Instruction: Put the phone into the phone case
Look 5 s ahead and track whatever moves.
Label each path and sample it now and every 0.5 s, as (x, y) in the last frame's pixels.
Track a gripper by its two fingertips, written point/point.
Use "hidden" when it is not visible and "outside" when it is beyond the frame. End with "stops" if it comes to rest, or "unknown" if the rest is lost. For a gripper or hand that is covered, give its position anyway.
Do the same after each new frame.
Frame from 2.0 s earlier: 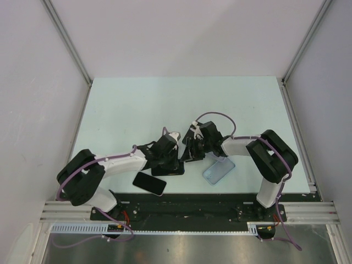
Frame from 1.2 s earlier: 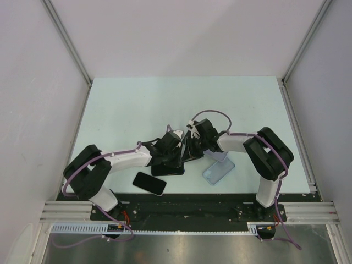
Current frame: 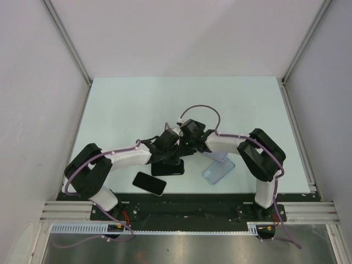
black phone in black case: (168, 168) (168, 168) (168, 168) (167, 168) (161, 163) (160, 147) (162, 141) stops
lavender phone case: (212, 149) (212, 149) (212, 149) (212, 149) (212, 149) (212, 149) (212, 149) (212, 149) (211, 148) (212, 146) (215, 142)
robot's left gripper: (178, 163)/(178, 163) (153, 159)/(167, 159) (143, 162)/(158, 160) (147, 167)/(160, 164) (146, 162)/(160, 160) (145, 152)/(159, 149) (147, 143)/(160, 140) (155, 153)/(167, 153) (162, 164)/(174, 164) (164, 167)/(176, 167) (170, 171)/(183, 172)
robot's right gripper: (180, 157)/(181, 157) (187, 155)/(195, 154) (187, 165)/(197, 165) (177, 165)/(186, 167) (169, 160)/(177, 163) (165, 135)/(173, 138) (169, 133)/(178, 136) (181, 140)/(192, 141) (200, 161)/(213, 162) (203, 155)/(215, 157) (214, 146)/(227, 150)

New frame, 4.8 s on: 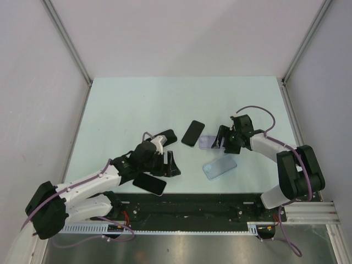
light blue phone case: (219, 167) (221, 168) (218, 169) (206, 171) stops
robot's left gripper: (167, 171)/(180, 172) (176, 170)/(189, 171) (182, 170)/(193, 171) (174, 160)/(189, 164) (168, 144)/(184, 150) (165, 142)/(181, 149) (163, 143)/(179, 150) (162, 143)/(178, 150) (171, 161)/(185, 164) (176, 179)/(190, 180) (190, 178)/(202, 178)
robot's right gripper: (212, 147)/(224, 151) (220, 150)/(232, 155) (222, 157)/(235, 162) (199, 154)/(215, 155) (171, 127)/(181, 125) (148, 123)/(157, 118) (151, 128)/(161, 123) (165, 115)/(179, 111) (204, 124)/(222, 125) (220, 149)/(236, 153) (214, 154)/(229, 158)

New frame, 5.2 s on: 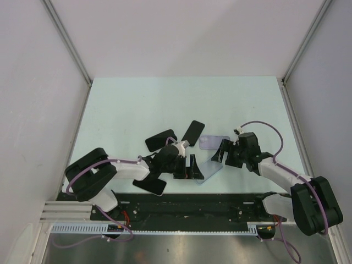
black phone with light rim: (150, 184) (150, 184) (150, 184) (150, 184) (150, 184) (150, 184) (150, 183) (154, 182) (161, 181) stops
light blue phone case: (206, 170) (203, 166) (197, 160) (194, 156) stops
robot's left gripper: (191, 177)/(203, 177) (185, 166)/(197, 164) (180, 157)/(193, 154) (169, 153)/(184, 152) (149, 158)/(164, 154) (139, 176)/(154, 168) (136, 187)/(150, 177) (143, 182)/(155, 172) (154, 170)/(168, 162) (159, 162)/(174, 156) (152, 171)/(165, 165)
robot's right gripper: (212, 158)/(225, 162) (207, 161)/(218, 164) (201, 151)/(212, 155) (202, 152)/(215, 155) (193, 163)/(208, 163) (164, 171)/(178, 169) (156, 181)/(169, 178) (153, 183)/(165, 181) (158, 178)/(170, 179) (158, 167)/(169, 169) (167, 156)/(178, 157)

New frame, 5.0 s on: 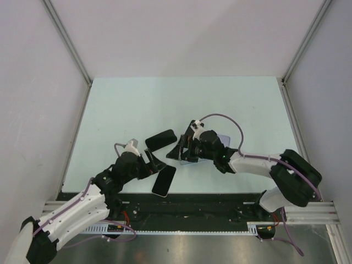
black phone with light rim: (164, 181) (164, 181) (164, 182) (164, 182) (164, 182) (164, 181) (164, 177) (164, 174) (165, 172) (166, 169) (165, 162)
robot's left gripper: (153, 169)/(165, 164) (156, 191)/(168, 186) (157, 196)/(170, 190) (154, 193)/(167, 188) (150, 200)/(165, 196) (155, 198)/(169, 193) (152, 186)/(165, 180) (147, 171)/(160, 164) (157, 161)/(164, 158) (165, 162)/(166, 162) (163, 155)/(164, 155)
robot's right gripper: (167, 156)/(178, 157) (162, 158)/(174, 158) (162, 163)/(174, 162) (161, 163)/(173, 162) (158, 164)/(170, 162) (158, 165)/(169, 163) (162, 163)/(174, 162) (166, 170)/(177, 170) (169, 172)/(179, 173) (171, 169)/(180, 171) (175, 153)/(184, 154)

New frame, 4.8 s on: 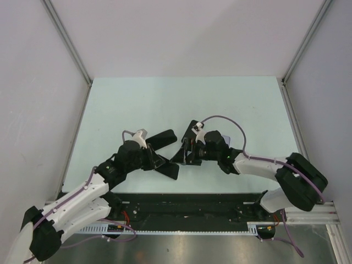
black phone with light rim: (164, 167) (168, 152) (176, 150) (179, 149) (195, 146) (210, 151) (213, 154) (213, 153) (212, 152) (209, 153) (193, 164)
light blue phone case: (194, 156) (194, 156) (194, 156) (194, 156) (194, 156) (194, 156) (193, 157) (188, 165) (180, 173) stops
robot's left gripper: (163, 161)/(164, 161) (164, 146)/(165, 146) (170, 144)/(171, 144) (167, 142)/(171, 143) (162, 145)/(174, 144) (165, 158)/(179, 158) (178, 155)/(183, 156) (173, 160)/(173, 160) (162, 167)/(168, 167) (158, 167)/(172, 166) (156, 166)/(170, 165)
robot's right gripper: (171, 160)/(181, 162) (188, 148)/(194, 148) (185, 154)/(185, 153) (186, 155)/(186, 154) (203, 148)/(203, 148) (218, 155)/(218, 155) (221, 157)/(221, 157) (220, 156)/(220, 156) (219, 155)/(219, 155) (217, 156)/(217, 156) (200, 166)/(200, 166)

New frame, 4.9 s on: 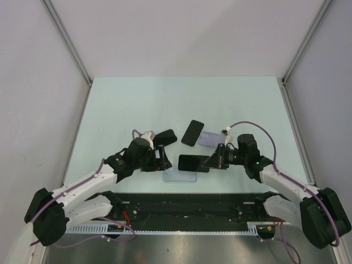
black phone with light rim: (194, 163) (187, 167) (182, 170) (181, 171) (180, 172) (178, 173) stops
robot's left gripper: (156, 166)/(171, 165) (155, 166)/(170, 164) (155, 167)/(169, 166) (154, 171)/(169, 169) (156, 171)/(171, 170) (164, 170)/(178, 169) (161, 169)/(173, 169) (169, 173)/(171, 173) (173, 172)/(174, 172) (176, 171)/(176, 171) (174, 174)/(174, 174)
robot's right gripper: (202, 165)/(202, 165) (192, 172)/(192, 172) (189, 170)/(189, 170) (188, 173)/(188, 173) (188, 174)/(188, 174) (187, 174)/(187, 174) (186, 174)/(186, 174) (185, 174)/(185, 174) (184, 175)/(187, 177) (180, 177)/(190, 177) (183, 178)/(195, 175)

